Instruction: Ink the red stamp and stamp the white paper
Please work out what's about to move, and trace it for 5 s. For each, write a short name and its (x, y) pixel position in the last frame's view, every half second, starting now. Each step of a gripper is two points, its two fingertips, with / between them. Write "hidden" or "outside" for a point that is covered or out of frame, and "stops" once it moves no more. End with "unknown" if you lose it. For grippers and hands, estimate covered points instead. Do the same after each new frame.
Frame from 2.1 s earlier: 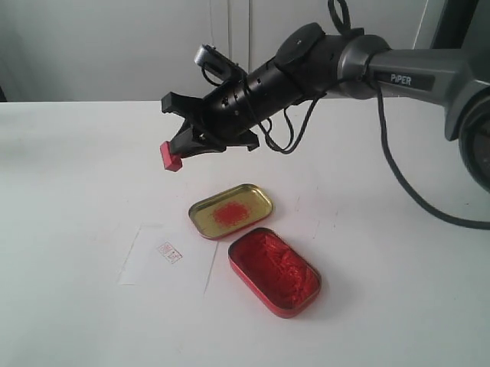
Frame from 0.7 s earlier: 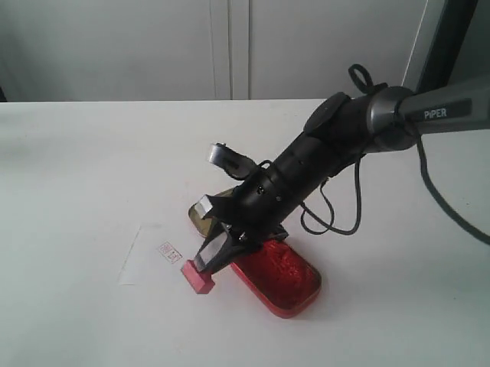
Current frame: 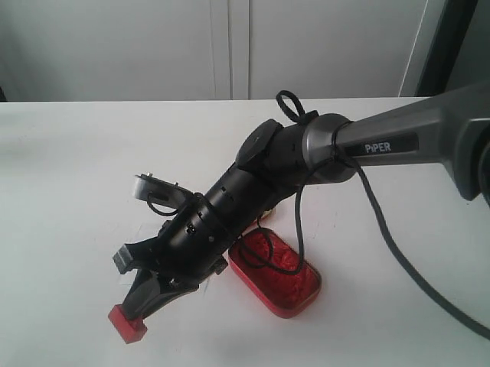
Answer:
red stamp: (132, 318) (130, 320) (130, 318) (134, 326) (137, 335) (137, 335) (136, 332) (138, 321) (149, 305) stops
robot's right gripper: (125, 316)/(133, 316) (122, 318)/(130, 317) (122, 314)/(130, 313) (126, 323)/(134, 322) (129, 334)/(137, 334) (129, 333)/(137, 332) (129, 329)/(138, 328) (128, 317)/(147, 315) (141, 300)/(160, 299) (132, 298)/(165, 296) (137, 264)/(174, 259)

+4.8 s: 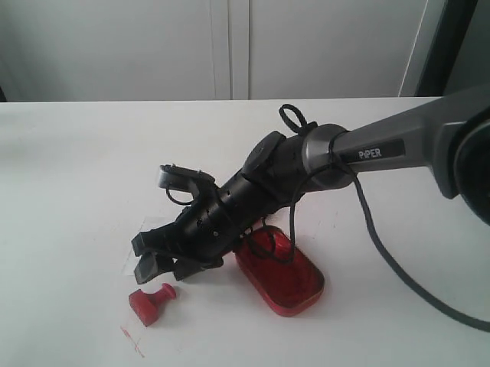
robot's right gripper: (134, 280)/(171, 277) (152, 257)/(159, 256) (168, 244)/(168, 244) (201, 217)/(201, 217) (246, 212)/(246, 212) (318, 205)/(318, 205) (406, 204)/(406, 204) (461, 179)/(461, 179) (483, 166)/(483, 166) (488, 168)/(488, 168) outside

